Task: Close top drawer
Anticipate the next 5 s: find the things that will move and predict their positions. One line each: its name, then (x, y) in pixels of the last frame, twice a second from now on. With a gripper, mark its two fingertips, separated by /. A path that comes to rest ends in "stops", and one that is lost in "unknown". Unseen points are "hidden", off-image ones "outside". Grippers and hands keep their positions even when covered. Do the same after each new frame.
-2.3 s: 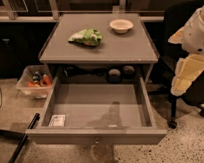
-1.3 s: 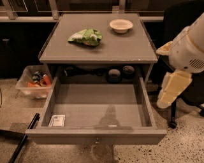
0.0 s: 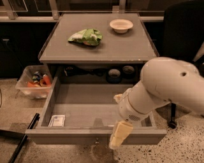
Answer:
gray drawer with knob: (97, 105) (97, 105) (97, 105) (97, 105) (97, 105) (97, 102) (98, 94) (98, 88) stops
white card packet: (57, 121) (57, 121) (57, 121) (57, 121) (57, 121) (58, 117) (61, 107) (63, 98) stops
blue tape roll: (114, 76) (114, 76) (114, 76) (114, 76) (114, 76) (114, 73) (113, 67) (113, 62) stops
robot gripper: (113, 147)/(115, 97) (104, 148)/(109, 102) (99, 147)/(106, 104) (99, 144)/(107, 104) (99, 139)/(110, 102) (99, 132)/(112, 100) (102, 117)/(114, 96) (104, 105)/(116, 93) (104, 104)/(116, 93) (104, 106)/(117, 96) (103, 111)/(113, 97)

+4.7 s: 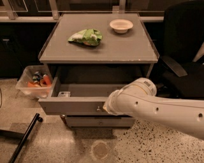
gray drawer with knob: (98, 87) (98, 87) (98, 87) (98, 86) (98, 85) (98, 83) (98, 79) (99, 77) stops
white card packet: (64, 96) (64, 96) (64, 96) (64, 94) (65, 93) (65, 90) (67, 84) (68, 81) stops
robot gripper: (104, 108)/(117, 98) (102, 111)/(113, 97) (101, 110)/(113, 96) (101, 107)/(113, 94) (102, 105)/(112, 91) (101, 105)/(111, 89) (98, 111)/(107, 89) (97, 106)/(106, 85) (97, 105)/(107, 84) (99, 105)/(109, 85) (100, 105)/(110, 85)

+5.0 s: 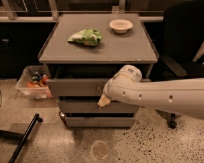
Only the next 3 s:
robot gripper: (100, 105)/(110, 85) (99, 102)/(109, 86) (101, 98)/(110, 84) (104, 94)/(112, 83) (105, 93)/(113, 83) (104, 96)/(112, 83) (100, 105)/(109, 84)

